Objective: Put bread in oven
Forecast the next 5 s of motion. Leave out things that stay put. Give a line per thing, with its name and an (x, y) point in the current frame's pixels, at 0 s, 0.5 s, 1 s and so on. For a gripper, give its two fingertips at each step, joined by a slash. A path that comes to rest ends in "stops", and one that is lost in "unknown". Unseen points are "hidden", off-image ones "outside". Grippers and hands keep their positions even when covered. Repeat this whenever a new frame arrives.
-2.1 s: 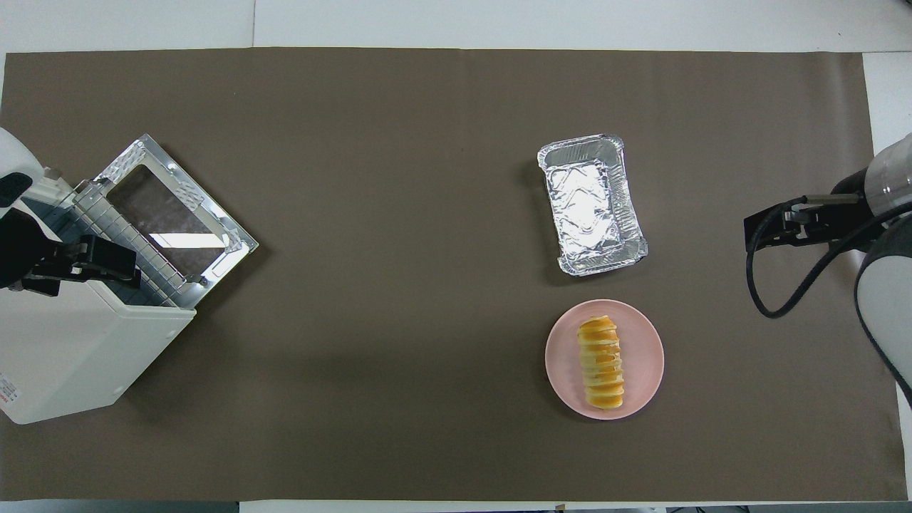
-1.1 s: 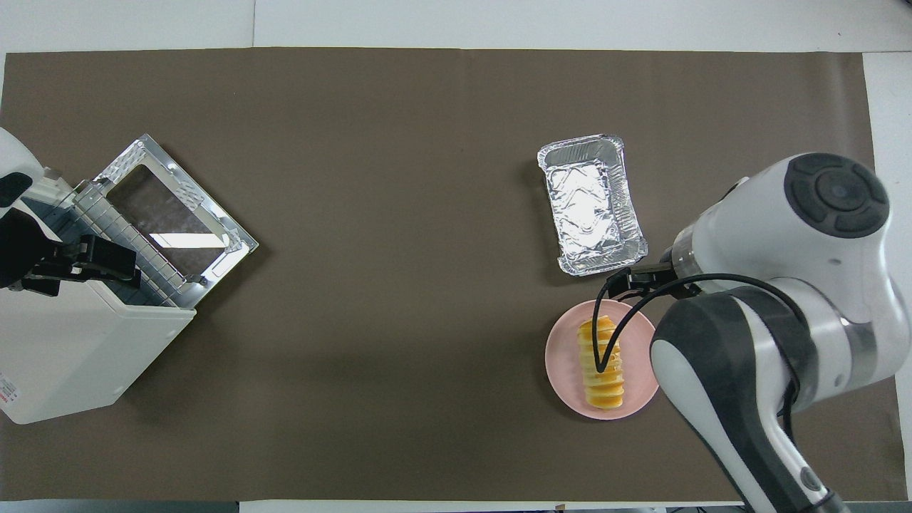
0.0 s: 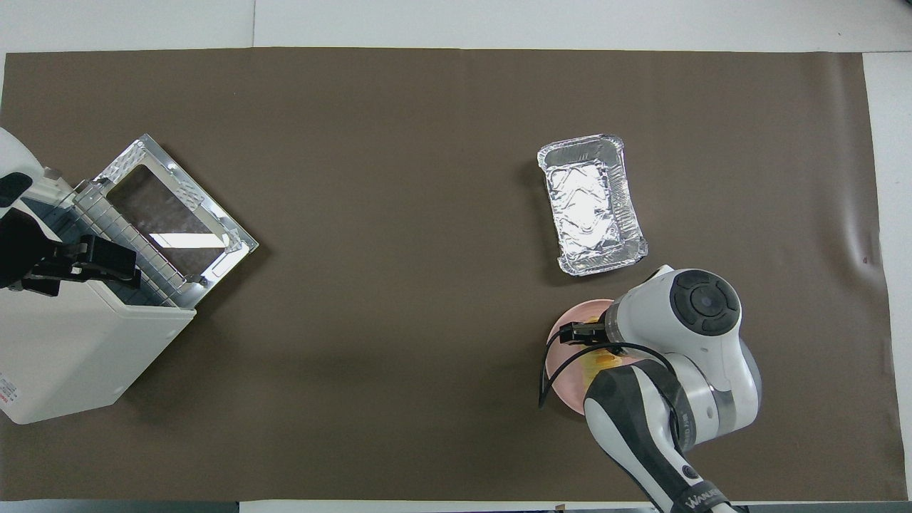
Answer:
yellow ridged bread roll: (601, 363) (589, 365) (614, 306) (604, 232) (581, 204) (576, 204) (569, 202) (566, 201) (546, 199) (491, 193) (427, 198)
aluminium foil tray: (591, 204) (591, 204) (591, 204) (591, 204) (591, 204) (591, 204) (587, 204) (585, 204) (562, 201) (504, 196) (435, 200)
robot's right gripper: (620, 341)/(571, 340) (591, 348)/(580, 347) (616, 291)/(609, 291) (612, 203)/(606, 203) (582, 188)/(577, 188) (584, 191)/(572, 191) (635, 169)/(586, 172) (629, 193)/(585, 199) (615, 199)/(603, 201) (572, 189)/(571, 189) (457, 200)/(456, 200)

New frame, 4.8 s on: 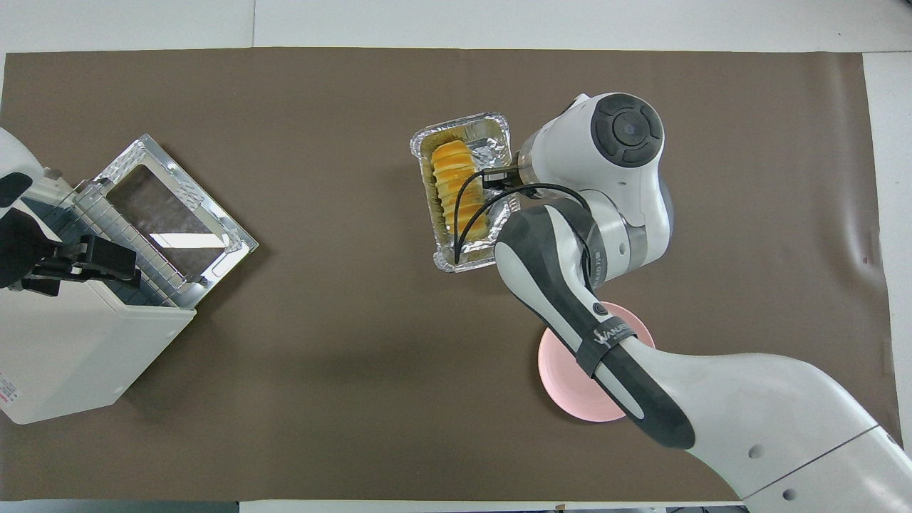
yellow ridged bread roll: (459, 190) (379, 210) (376, 212) (376, 212) (376, 212) (376, 212) (376, 212) (376, 212) (370, 210) (291, 186) (168, 175)
aluminium foil tray: (469, 192) (385, 212) (382, 217) (382, 217) (382, 217) (382, 217) (382, 217) (382, 217) (376, 214) (294, 188) (170, 177)
robot's left gripper: (131, 279)/(54, 287) (131, 279)/(54, 287) (131, 279)/(54, 287) (132, 271)/(55, 279) (256, 220)/(183, 218) (428, 192)/(370, 190) (455, 219)/(404, 217) (439, 231)/(407, 230) (421, 229)/(420, 229) (351, 182)/(350, 182) (209, 152)/(208, 153)
robot's right gripper: (505, 186)/(504, 186) (421, 210)/(420, 210) (439, 212)/(416, 213) (558, 175)/(497, 177) (756, 196)/(683, 194) (808, 232)/(736, 227) (821, 229)/(748, 226) (833, 229)/(760, 225) stops

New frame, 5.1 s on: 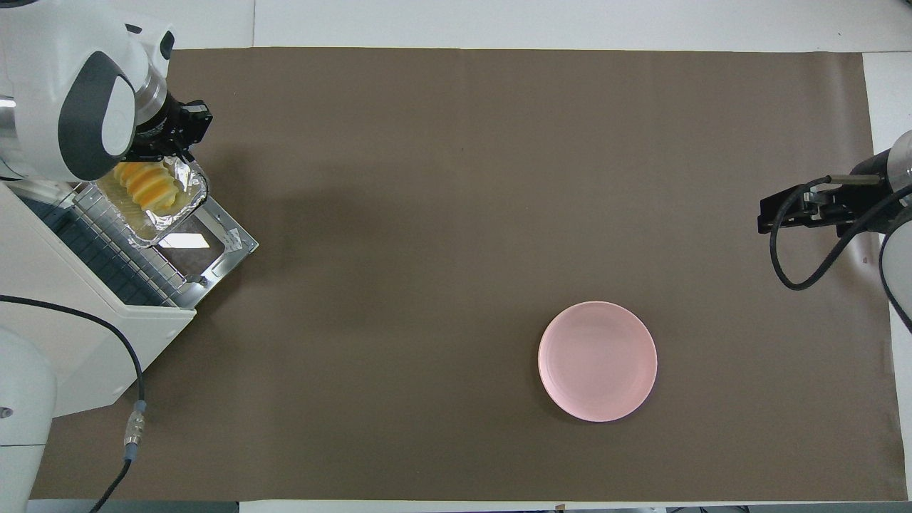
yellow ridged bread roll: (135, 174) (117, 215) (101, 235) (90, 243) (87, 249) stops
aluminium foil tray: (137, 177) (120, 216) (104, 235) (92, 242) stops
robot's left gripper: (187, 154)/(186, 155) (166, 193)/(165, 194) (151, 215)/(149, 215) (130, 225)/(129, 226) (124, 232)/(122, 233) (137, 225)/(107, 243) (142, 188)/(81, 214) (96, 187)/(22, 193) (53, 239)/outside (45, 272)/outside (74, 258)/outside

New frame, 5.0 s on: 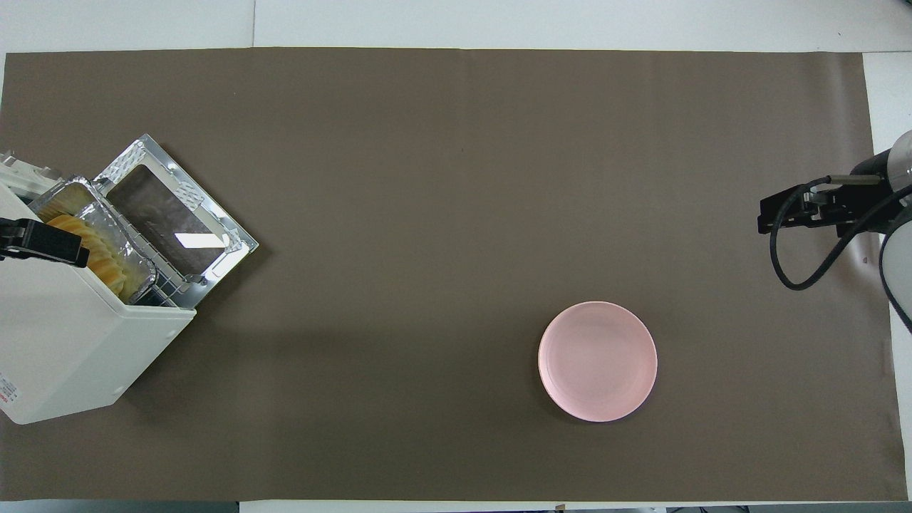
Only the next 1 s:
robot's left gripper: (74, 258)/outside (128, 247)/(52, 235) (126, 231)/(49, 224)

